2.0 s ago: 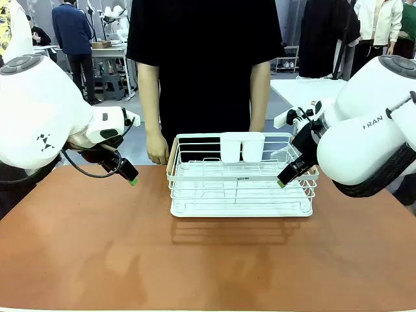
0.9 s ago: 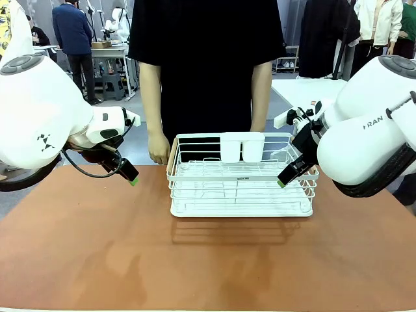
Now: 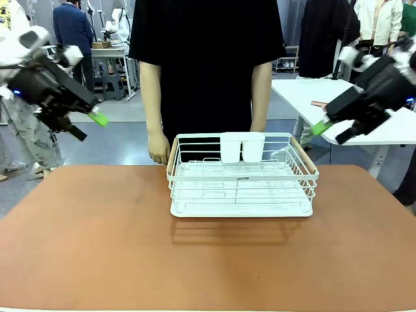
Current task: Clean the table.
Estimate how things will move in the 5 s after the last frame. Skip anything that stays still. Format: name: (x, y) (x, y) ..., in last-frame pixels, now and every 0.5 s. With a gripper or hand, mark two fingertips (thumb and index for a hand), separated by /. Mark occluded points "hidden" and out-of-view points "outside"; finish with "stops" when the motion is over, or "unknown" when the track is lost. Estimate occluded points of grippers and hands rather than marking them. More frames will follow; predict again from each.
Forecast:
pink-handled lint roller: (323, 106) (323, 106) (323, 106) (323, 106) (323, 106) (323, 106) (323, 106) (323, 106) (324, 106) (325, 106) (333, 99)
hand on the left: (169, 158)/(165, 163) (170, 158)/(166, 163) (170, 157)/(166, 163) (171, 157)/(166, 162) (169, 157)/(166, 164) (165, 158)/(165, 168) (170, 157)/(167, 165) (186, 154)/(181, 159) (211, 155)/(205, 160) (217, 150)/(211, 155) (226, 144)/(220, 150)
hand on the right: (250, 150)/(254, 158) (250, 150)/(254, 158) (251, 150)/(254, 158) (252, 150)/(255, 158) (270, 150)/(274, 159) (299, 150)/(306, 160) (292, 151)/(299, 160) (287, 141)/(290, 149) (297, 122)/(302, 128) (307, 111)/(316, 113) (324, 97)/(336, 96)
robot's left gripper: (104, 125)/(85, 138) (40, 102)/(36, 130) outside outside outside stops
robot's right gripper: (337, 142)/(316, 132) (395, 135)/(387, 104) outside outside stops

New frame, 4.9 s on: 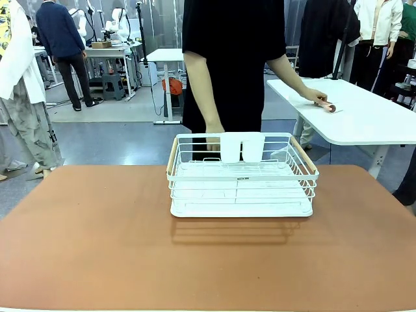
pink-handled lint roller: (326, 106) (318, 86) (245, 85) (208, 86) (179, 88) (162, 93) (96, 104) (62, 111) (59, 112) (54, 109) (49, 111)
hand on the left: (222, 146)/(216, 151) (228, 126)/(224, 134) (214, 91)/(215, 100) (195, 81)/(197, 92) (175, 77)/(176, 91) (159, 80)/(162, 95) (89, 94)/(82, 103) (54, 100)/(41, 108) (50, 101)/(38, 108) (46, 99)/(35, 106) (41, 101)/(29, 107)
hand on the right: (316, 101)/(326, 101) (315, 85)/(329, 85) (255, 78)/(261, 82) (216, 75)/(217, 82) (182, 74)/(179, 82) (171, 74)/(170, 91) (223, 112)/(225, 125) (258, 138)/(260, 148) (268, 146)/(267, 156) (267, 146)/(265, 157) (260, 147)/(260, 156)
robot's left gripper: outside outside outside outside outside outside outside outside outside (3, 71)/outside (27, 71)/(11, 106)

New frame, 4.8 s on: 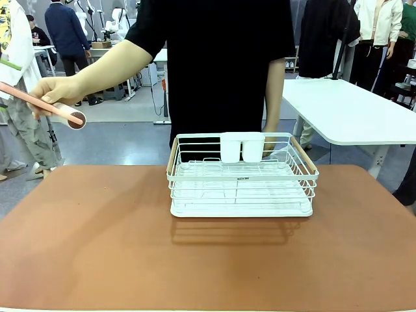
pink-handled lint roller: (51, 109) (47, 113) (44, 115) (42, 116) stops
hand on the left: (42, 99)/(31, 106) (38, 103)/(27, 109) (34, 104)/(24, 111) (31, 104)/(20, 111) (30, 104)/(19, 111) (30, 104)/(19, 111) (31, 104)/(20, 111) (32, 105)/(21, 111) (29, 105)/(18, 113) (51, 109)/(43, 125) (165, 154)/(162, 158)
hand on the right: (263, 147)/(263, 157) (254, 146)/(256, 156) (251, 146)/(253, 156) (252, 146)/(254, 156) (254, 147)/(256, 156) (257, 148)/(259, 157) stops
robot's left gripper: (19, 70)/(6, 107) (29, 73)/(7, 105) (24, 77)/outside (24, 78)/(0, 110) (19, 83)/outside (18, 79)/outside (20, 94)/(7, 108) (18, 98)/(9, 107) stops

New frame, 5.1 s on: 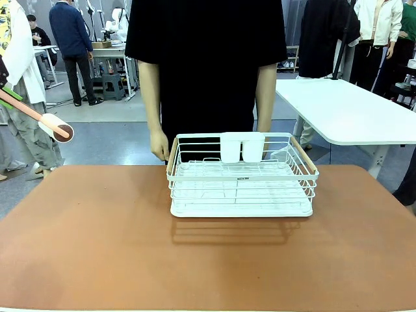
pink-handled lint roller: (41, 119) (41, 119) (41, 119) (41, 119) (41, 119) (41, 119) (41, 119) (42, 121) (43, 123) (50, 131) (64, 138)
white wire dish rack: (241, 177) (241, 177) (241, 177) (241, 177) (240, 173) (237, 153) (237, 125) (233, 118) (218, 108) (188, 101) (187, 98)
hand on the left: (168, 157)/(163, 161) (169, 159)/(165, 164) (167, 158)/(164, 162) (172, 158)/(166, 169) (185, 157)/(168, 172) (185, 141)/(168, 149) (186, 119)/(172, 132) (180, 114)/(168, 127) (168, 103)/(159, 117) (147, 98)/(139, 111) (148, 96)/(139, 109)
hand on the right: (257, 150)/(261, 159) (255, 150)/(257, 159) (266, 153)/(268, 160) (290, 152)/(299, 162) (293, 153)/(304, 163) (282, 142)/(297, 150) (281, 120)/(292, 130) (275, 112)/(285, 124) (261, 101)/(269, 113) (228, 94)/(236, 106) (227, 92)/(235, 103)
robot's left gripper: (19, 100)/(12, 107) (19, 100)/(12, 107) (19, 100)/(12, 107) (19, 100)/(12, 107) (19, 100)/(12, 107) (19, 100)/(12, 107) (19, 100)/(12, 107) (19, 101)/(12, 108) (24, 104)/(17, 109) (31, 114)/(26, 120) (47, 123)/(42, 128)

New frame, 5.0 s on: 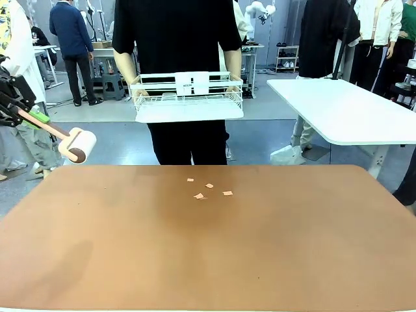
pink-handled lint roller: (64, 138) (79, 145) (94, 151) (107, 158) (116, 166) (124, 174) (126, 175) (130, 178) stops
white wire dish rack: (187, 98) (194, 97) (200, 97) (205, 96) (204, 94) (203, 92) (198, 92) (196, 93) (196, 95) (198, 96) (201, 97)
hand on the left: (148, 96)/(139, 109) (155, 95)/(146, 107) (162, 94)/(153, 106) (168, 93)/(159, 104) (166, 92)/(157, 103) (163, 91)/(155, 101) (159, 92)/(149, 102) (156, 94)/(147, 103) (156, 96)/(147, 106) (158, 97)/(149, 108) (161, 97)/(152, 108)
hand on the right: (227, 92)/(235, 103) (234, 92)/(242, 104) (241, 93)/(249, 104) (247, 93)/(254, 104) (245, 92)/(252, 102) (244, 90)/(251, 100) (239, 91)/(246, 100) (236, 91)/(245, 101) (236, 92)/(244, 102) (238, 93)/(246, 103) (241, 93)/(249, 104)
robot's left gripper: (47, 123)/(42, 128) (45, 122)/(41, 128) (66, 134)/(63, 140) (91, 149)/(88, 154) (104, 159)/(101, 164) (110, 163)/(107, 167) (110, 163)/(107, 167) (117, 168)/(114, 172) stops

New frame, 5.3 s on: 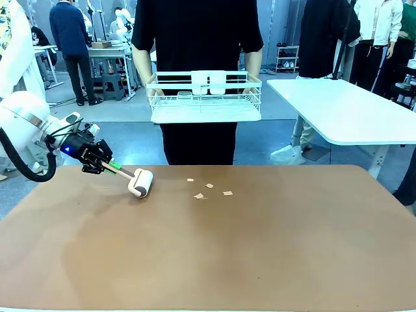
pink-handled lint roller: (133, 179) (138, 179) (157, 180) (176, 180) (192, 180) (204, 179) (216, 180) (225, 182) (233, 183) (246, 184) (235, 162)
white wire dish rack: (205, 98) (205, 98) (206, 98) (206, 98) (203, 99) (199, 99) (196, 98) (193, 97) (195, 97) (204, 97) (220, 96)
small paper scrap: (190, 180) (190, 180) (190, 180) (190, 180) hidden hidden hidden hidden hidden (255, 178) (244, 157)
small paper scrap: (199, 196) (199, 196) (199, 196) (199, 196) (199, 196) hidden hidden hidden hidden (259, 185) (250, 164)
hand on the left: (163, 96)/(155, 107) (164, 96)/(155, 107) (165, 96)/(156, 107) (165, 96)/(156, 107) (163, 96)/(154, 108) (158, 97)/(149, 108) (154, 96)/(145, 107) (152, 95)/(143, 106) (154, 94)/(146, 106) (162, 93)/(155, 105) (177, 95)/(168, 106)
hand on the right: (244, 93)/(252, 105) (244, 93)/(252, 105) (246, 93)/(253, 104) (246, 93)/(253, 104) (243, 94)/(251, 105) (237, 94)/(246, 105) (233, 93)/(242, 103) (232, 92)/(241, 103) (234, 92)/(243, 103) (242, 92)/(251, 103) (257, 90)/(266, 101)
robot's left gripper: (119, 170)/(117, 172) (123, 170)/(122, 172) (146, 170)/(143, 174) (163, 171)/(160, 175) (180, 171)/(177, 175) (192, 169)/(189, 173) (205, 170)/(202, 174) (211, 173)/(207, 177) (219, 174)/(216, 178) (232, 174)/(229, 178) (222, 154)/(218, 159)

